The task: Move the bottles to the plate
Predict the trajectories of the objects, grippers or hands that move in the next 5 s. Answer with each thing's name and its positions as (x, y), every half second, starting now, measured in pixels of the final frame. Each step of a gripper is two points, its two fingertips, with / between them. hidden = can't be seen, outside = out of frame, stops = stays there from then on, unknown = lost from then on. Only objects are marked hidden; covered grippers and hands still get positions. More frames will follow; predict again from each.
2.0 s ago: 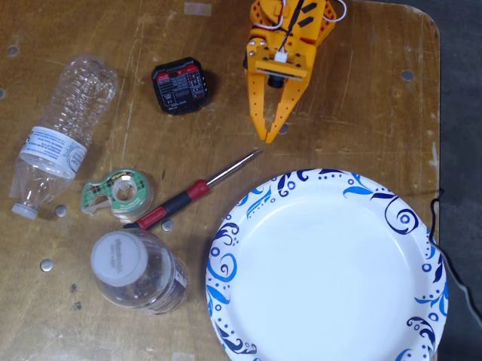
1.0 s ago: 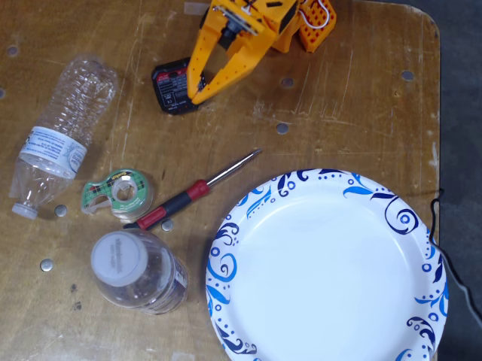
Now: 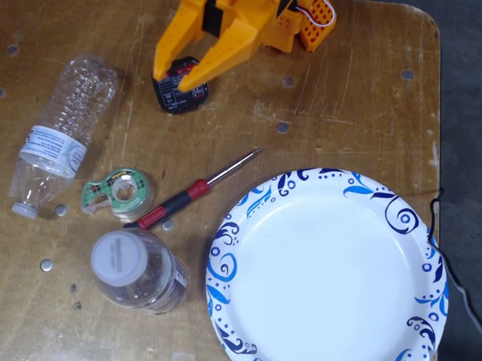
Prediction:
wide-cap vitaminwater bottle: (141, 272) (141, 272) (141, 272) (141, 272) (141, 272) (122, 279) (122, 278) (289, 223) (361, 208) (389, 249) (386, 256)
gripper: (171, 92)/(159, 90) (142, 206)/(106, 194) (164, 277)/(108, 259) (164, 295)/(108, 277) (144, 300)/(91, 280) (108, 289)/(81, 278) (111, 273)/(80, 264) (350, 181)/(304, 192) (397, 180)/(360, 193) (436, 234)/(399, 249) (430, 255)/(395, 268)

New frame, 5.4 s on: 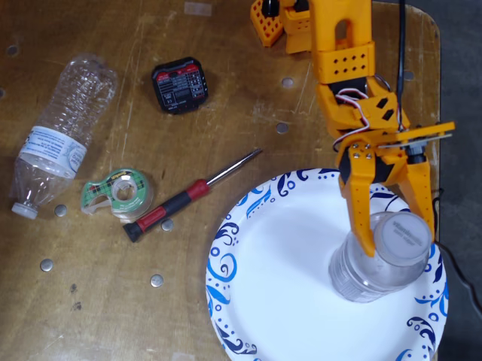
wide-cap vitaminwater bottle: (380, 257) (394, 278) (429, 316) hidden hidden hidden hidden hidden hidden hidden hidden
gripper: (425, 254)/(391, 266) (423, 252)/(389, 264) (433, 247)/(365, 274) (400, 251)/(330, 275) (171, 192)/(107, 186) (111, 121)/(57, 98) (40, 183)/(3, 146) outside outside outside (7, 208)/outside

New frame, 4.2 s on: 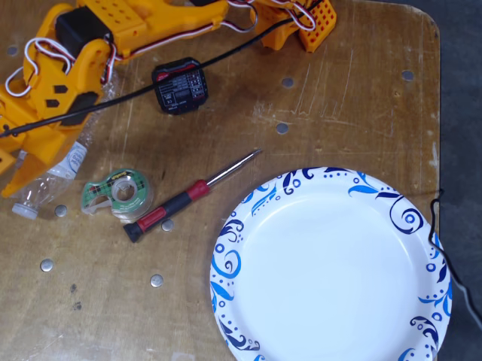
clear ribbed water bottle: (64, 134) (64, 134) (64, 134) (59, 132) (58, 132) (61, 124) (64, 117) (67, 117) (69, 117) (68, 116) (69, 112)
gripper: outside outside (6, 210)/outside (18, 237)/outside (24, 239)/(5, 203) (30, 245)/(13, 213) outside (26, 215)/(15, 195) (30, 216)/(17, 197) (26, 211)/(10, 192) (34, 207)/(20, 190)

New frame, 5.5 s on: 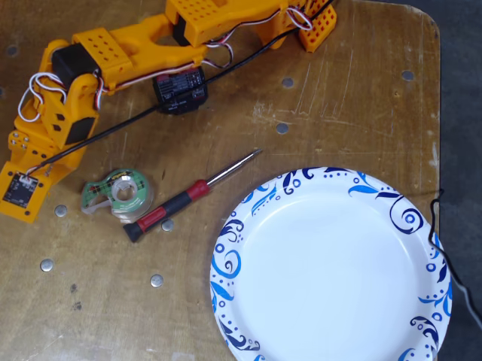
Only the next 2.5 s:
clear ribbed water bottle: (63, 110) (76, 97) (90, 84) (197, 94) (254, 57) (297, 55)
gripper: (9, 197)/(3, 186) outside outside (126, 84)/(108, 81) (215, 73)/(194, 72) (325, 106)/(302, 108)

